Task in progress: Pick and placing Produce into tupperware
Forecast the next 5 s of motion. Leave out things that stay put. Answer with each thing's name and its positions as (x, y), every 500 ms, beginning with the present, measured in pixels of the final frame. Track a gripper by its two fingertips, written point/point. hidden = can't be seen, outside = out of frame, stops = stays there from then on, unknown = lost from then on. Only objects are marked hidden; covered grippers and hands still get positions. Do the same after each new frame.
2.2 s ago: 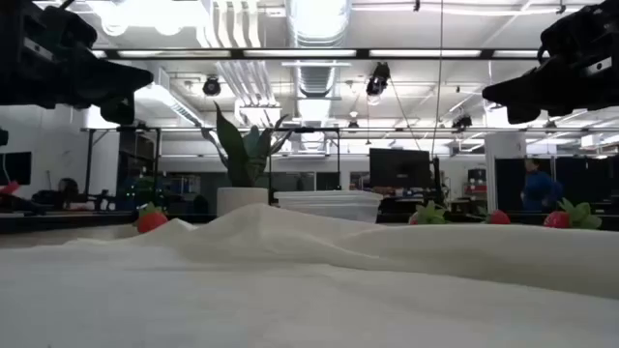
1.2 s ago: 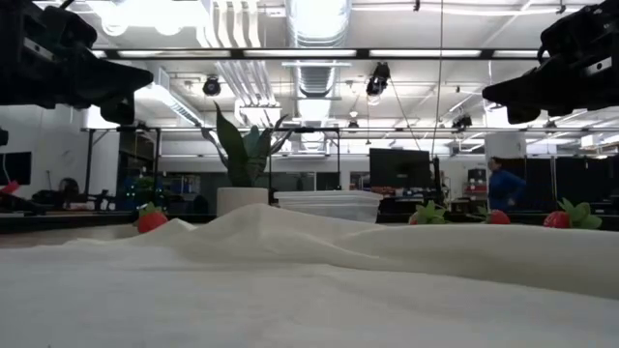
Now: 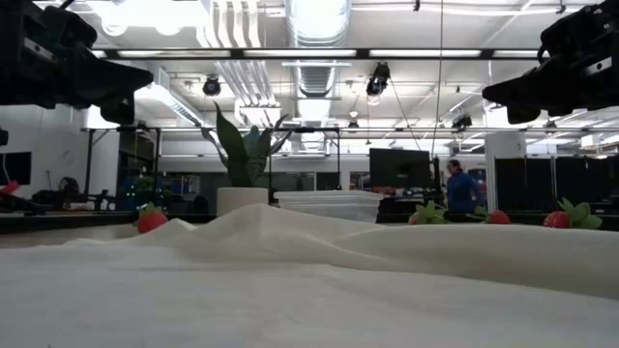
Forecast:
robot's right gripper: (483, 95)/(483, 95) (483, 95)/(483, 95) (483, 93)/(483, 93) (484, 96)/(484, 96) (481, 65)/(481, 65) (469, 50)/(469, 51) (452, 63)/(452, 64) (445, 109)/(447, 111) (450, 181)/(454, 176) (448, 208)/(452, 203) (448, 223)/(451, 217)

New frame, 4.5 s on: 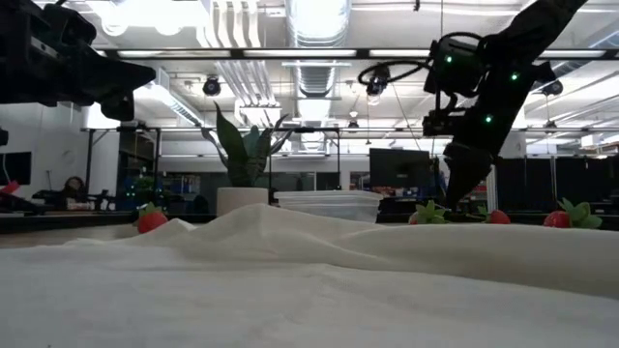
small dark produce item: hidden hidden hidden hidden hidden (447, 217) (431, 192) (395, 180) (353, 190) hidden hidden
robot's right gripper: (448, 208)/(452, 203) (448, 223)/(451, 217) (449, 229)/(453, 222) (448, 226)/(450, 223) (449, 225)/(449, 225) (447, 221)/(447, 221) (434, 190)/(434, 190) (386, 138)/(386, 138) (350, 177)/(350, 177) (342, 200)/(342, 200) (344, 201)/(344, 201)

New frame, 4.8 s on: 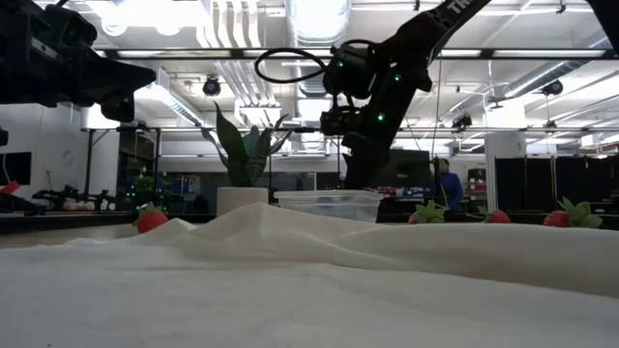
robot's left gripper: (153, 92)/(153, 92) (153, 93)/(153, 93) (153, 93)/(153, 93) (153, 93)/(153, 93) (153, 93)/(153, 93) (153, 93)/(153, 93) (153, 69)/(153, 69) (159, 118)/(147, 110) (144, 154)/(134, 146) (141, 196)/(138, 189) (146, 203)/(145, 198)
robot's right gripper: (345, 202)/(345, 202) (344, 201)/(344, 201) (344, 202)/(345, 201) (359, 119)/(360, 121) (425, 47)/(423, 53) (450, 70)/(447, 75) (451, 78)/(447, 83) stops

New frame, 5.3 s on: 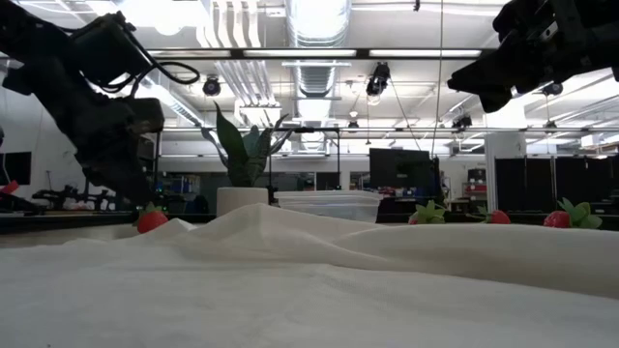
robot's left gripper: (147, 205)/(147, 200) (150, 213)/(151, 209) (150, 221)/(151, 218) (151, 220)/(152, 216) (157, 205)/(156, 200) (154, 202)/(152, 194) (148, 215)/(146, 208) (149, 215)/(148, 208) (163, 197)/(159, 191) (155, 205)/(151, 199) (153, 207)/(148, 201)

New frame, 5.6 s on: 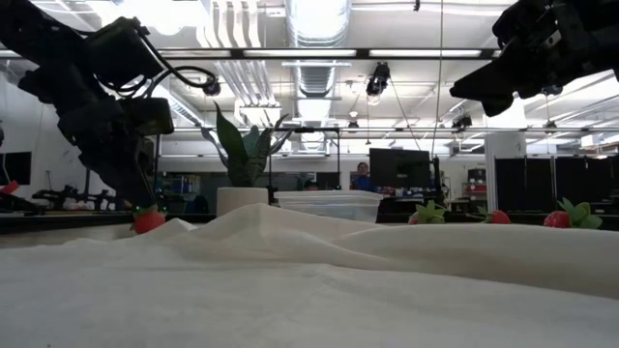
red strawberry with green leaves: (148, 219) (148, 219) (148, 219) (148, 219) (148, 219) (150, 220) (152, 220) (154, 220) (156, 220) (161, 219) (154, 219)
robot's left gripper: (151, 211)/(146, 205) (151, 210)/(147, 206) (149, 208)/(149, 208) (161, 192)/(161, 192) (160, 192)/(159, 190) (157, 206)/(153, 202) (157, 215)/(153, 212) (155, 212)/(154, 211) (146, 212)/(146, 212) (158, 203)/(158, 203) (166, 187)/(166, 187)

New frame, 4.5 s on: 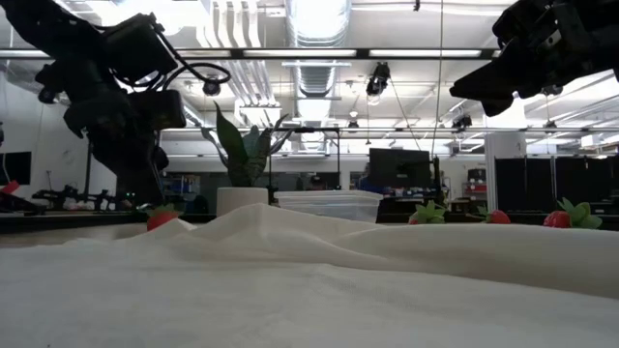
red strawberry with green leaves: (161, 219) (154, 219) (154, 219) (154, 219) (154, 219) (154, 219) (154, 219) (155, 219) (161, 213) (178, 197) (191, 184)
robot's left gripper: (158, 203)/(158, 203) (166, 187)/(166, 187) (161, 192)/(161, 192) (168, 188)/(176, 176) (139, 210)/(151, 201) (147, 217)/(160, 208) (152, 224)/(165, 214) (153, 219)/(161, 213) (154, 215)/(154, 215) (166, 199)/(166, 199) (202, 162)/(202, 162)

